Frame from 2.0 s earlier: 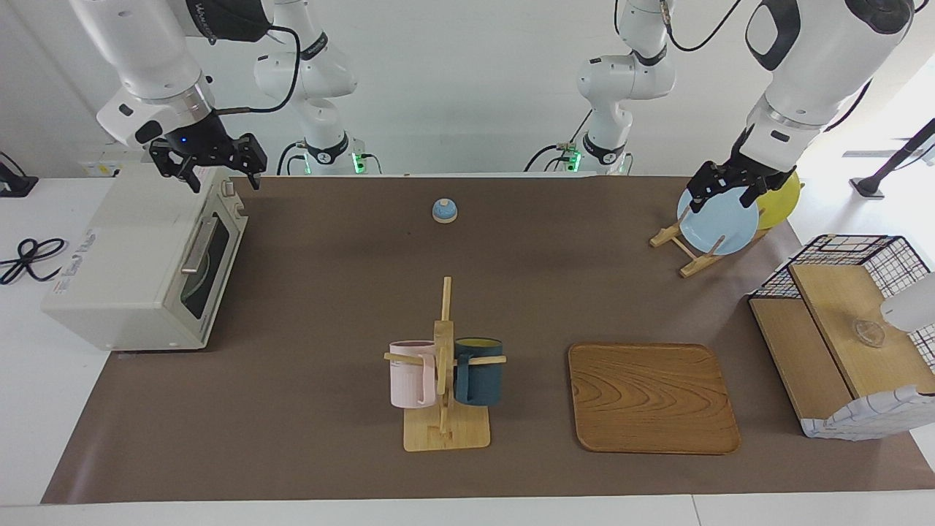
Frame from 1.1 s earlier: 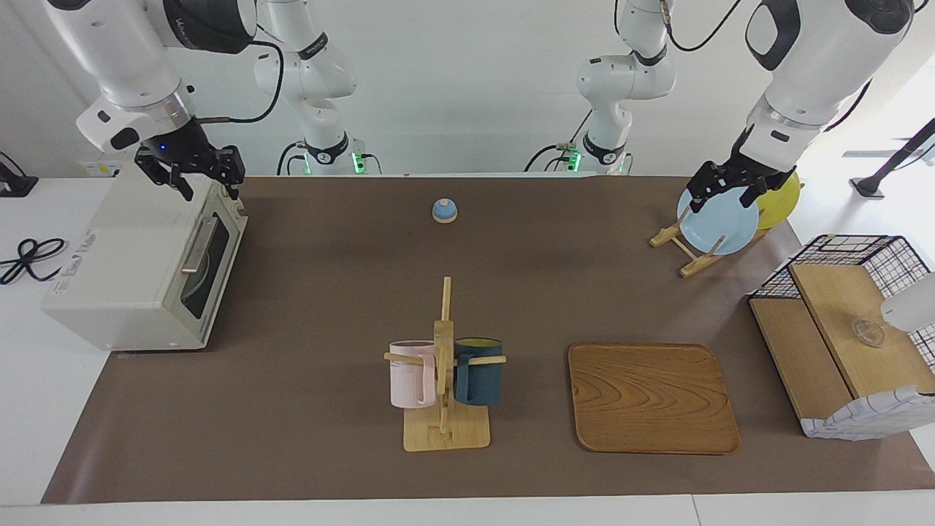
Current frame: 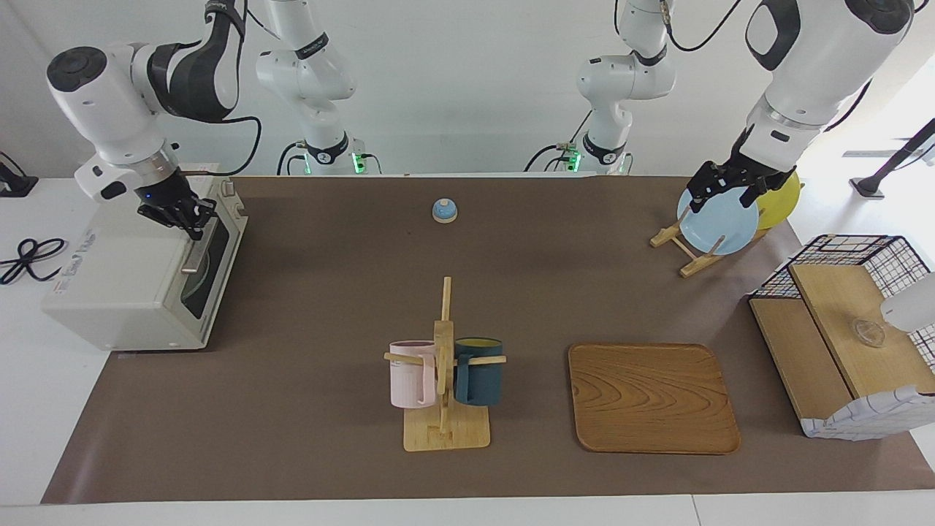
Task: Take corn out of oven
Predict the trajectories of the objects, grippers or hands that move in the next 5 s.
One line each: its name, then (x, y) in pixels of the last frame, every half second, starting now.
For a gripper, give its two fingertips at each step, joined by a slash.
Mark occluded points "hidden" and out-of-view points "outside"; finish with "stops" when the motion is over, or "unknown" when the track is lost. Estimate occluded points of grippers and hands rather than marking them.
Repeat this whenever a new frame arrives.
toaster oven door: (209, 269) (209, 269) (221, 272) (234, 276) (247, 282) (253, 286) stops
light green plate: hidden hidden hidden (186, 272) (197, 273) (202, 274) (206, 276) stops
yellow corn cob: hidden hidden hidden (182, 269) (192, 269) (199, 270) (206, 273) stops
robot's right gripper: (197, 236)/(198, 236) (199, 243)/(200, 243) (214, 246)/(214, 247) (259, 262)/(259, 262) (285, 282)/(286, 282) (294, 291)/(295, 291) (295, 294)/(295, 294) (278, 290)/(289, 290) (262, 271)/(276, 272) (247, 267)/(262, 268) (246, 272)/(260, 274)

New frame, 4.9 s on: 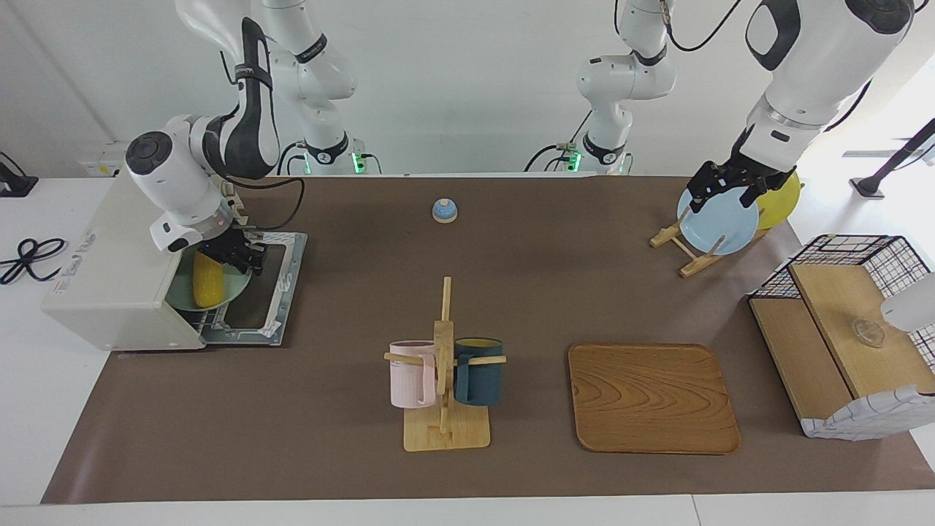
light green plate: (209, 276) (214, 275) (228, 274) (311, 264) (393, 256) (450, 277) (473, 279) stops
yellow corn cob: (207, 273) (211, 273) (223, 272) (302, 260) (386, 255) (443, 274) (472, 278) stops
robot's left gripper: (698, 209)/(745, 203) (698, 209)/(745, 203) (699, 209)/(745, 203) (699, 209)/(746, 203) (699, 209)/(746, 203) (699, 209)/(746, 203) (698, 210)/(745, 204) (691, 212)/(738, 207) (609, 216)/(656, 219) (500, 229)/(542, 240) (457, 270)/(493, 282)
robot's right gripper: (245, 271)/(259, 272) (250, 273)/(253, 273) (275, 262)/(276, 262) (355, 254)/(357, 254) (451, 261)/(453, 262) (493, 277)/(494, 277) (507, 277)/(521, 279) (468, 280)/(473, 280) (365, 286)/(366, 286) (307, 292)/(307, 292) (297, 289)/(297, 289)

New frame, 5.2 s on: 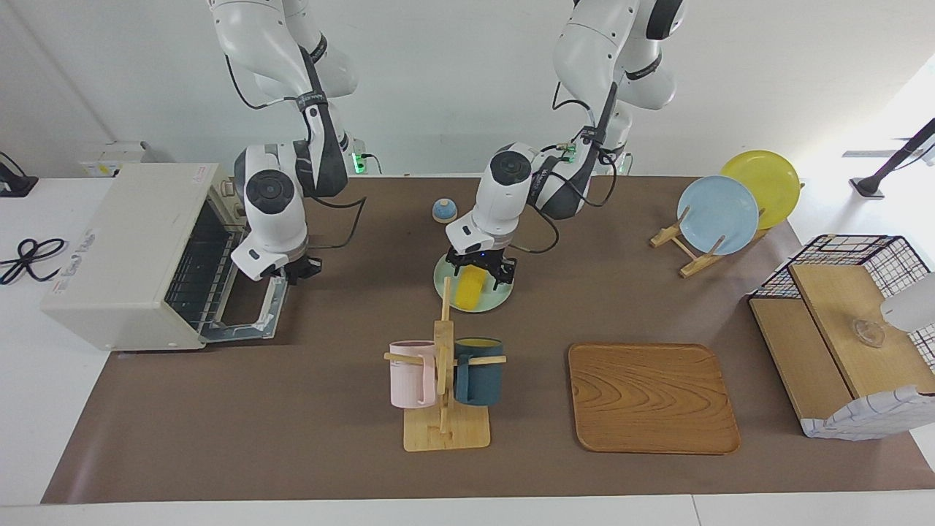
toaster oven door: (253, 285) (232, 275) (213, 270) stops
yellow corn cob: (472, 278) (472, 278) (527, 290) (612, 313) (661, 375) (660, 384) stops
robot's left gripper: (458, 280)/(494, 292) (462, 287)/(484, 295) (505, 292)/(529, 298) (627, 338)/(653, 340) (654, 397)/(679, 397) (646, 397)/(681, 399) (671, 363)/(716, 364) (711, 253)/(758, 250) (732, 168)/(779, 163) (725, 194)/(771, 189) (727, 197)/(774, 191)
robot's right gripper: (288, 278)/(288, 278) (214, 244)/(214, 244) (187, 219)/(188, 219) (212, 202)/(221, 202) (229, 197)/(243, 196) (216, 194)/(263, 193) (202, 193)/(254, 194) stops

